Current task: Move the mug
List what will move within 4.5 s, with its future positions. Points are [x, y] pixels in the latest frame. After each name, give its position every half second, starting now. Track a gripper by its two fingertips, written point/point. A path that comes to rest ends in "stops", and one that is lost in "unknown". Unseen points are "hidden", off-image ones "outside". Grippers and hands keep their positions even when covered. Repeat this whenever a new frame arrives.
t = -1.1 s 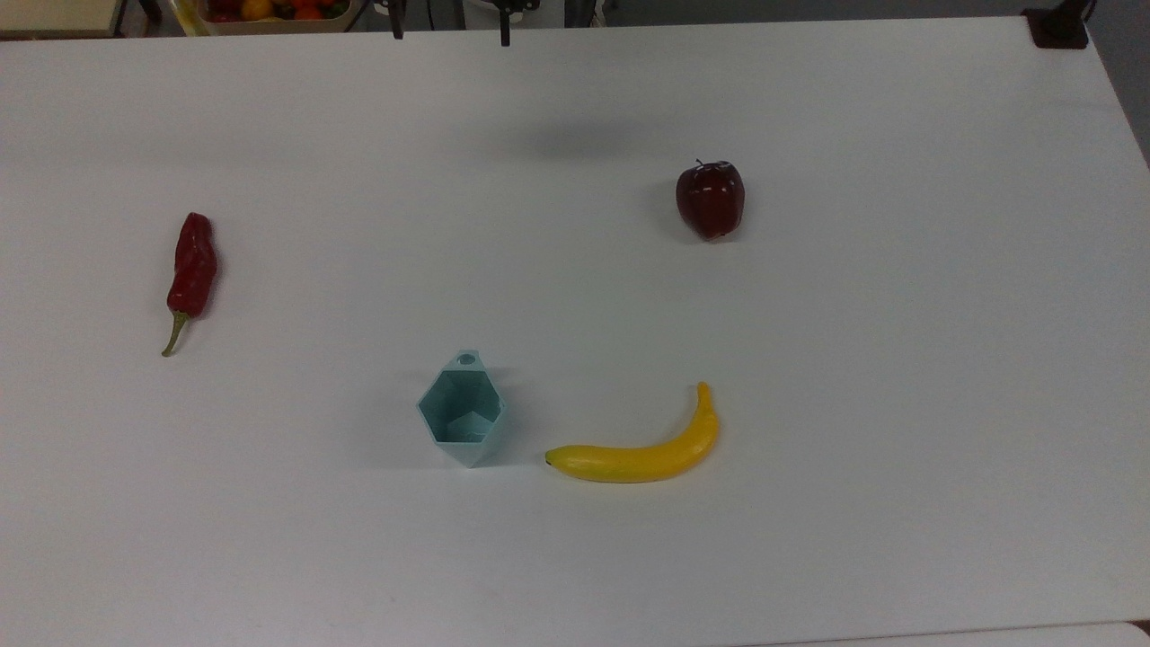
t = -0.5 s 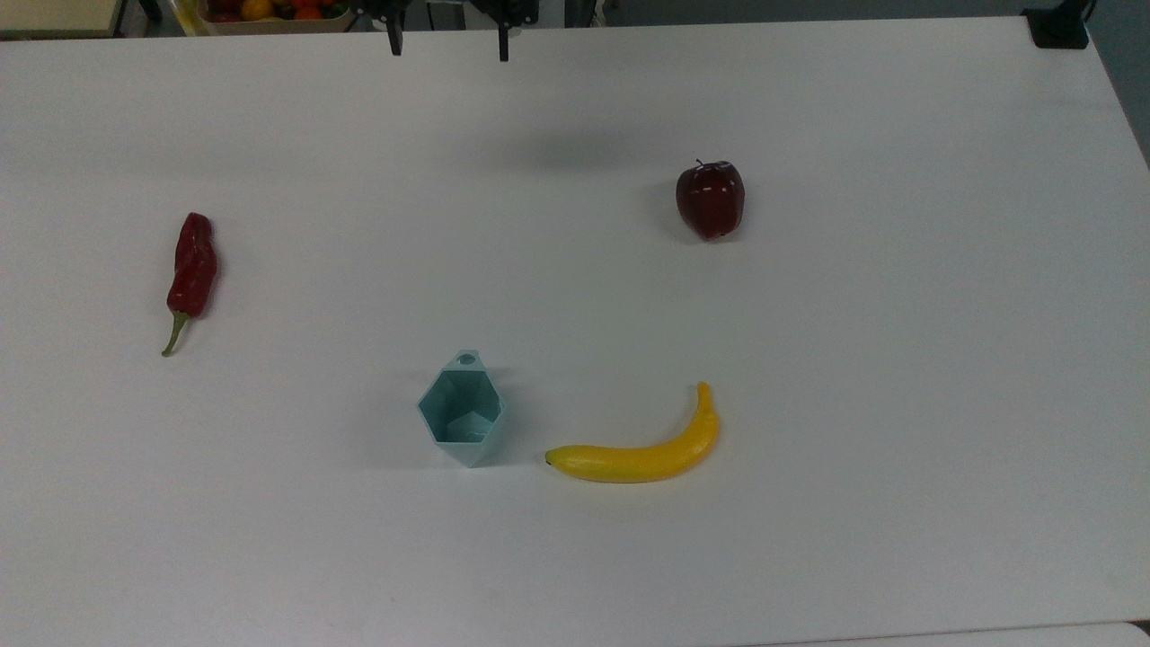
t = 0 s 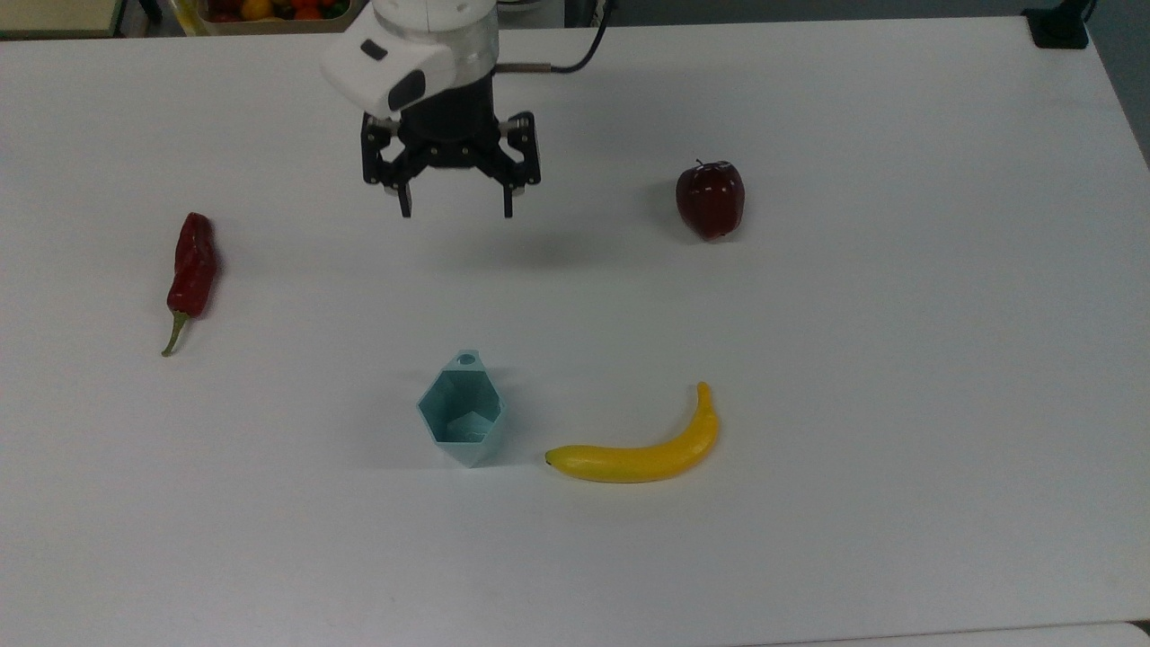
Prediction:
teal hexagonal mug: [462, 412] [462, 412] [462, 412] [461, 407] [458, 380] [458, 258] [475, 201] [480, 196] stops
gripper: [411, 210]/[503, 210] [419, 332]/[506, 332] [436, 370]/[496, 370] [455, 375]/[478, 375] [451, 349]/[474, 350] [454, 221]/[476, 221] [471, 169]/[491, 169] [462, 158]/[502, 157] [432, 108]/[512, 108] [400, 0]/[499, 3]

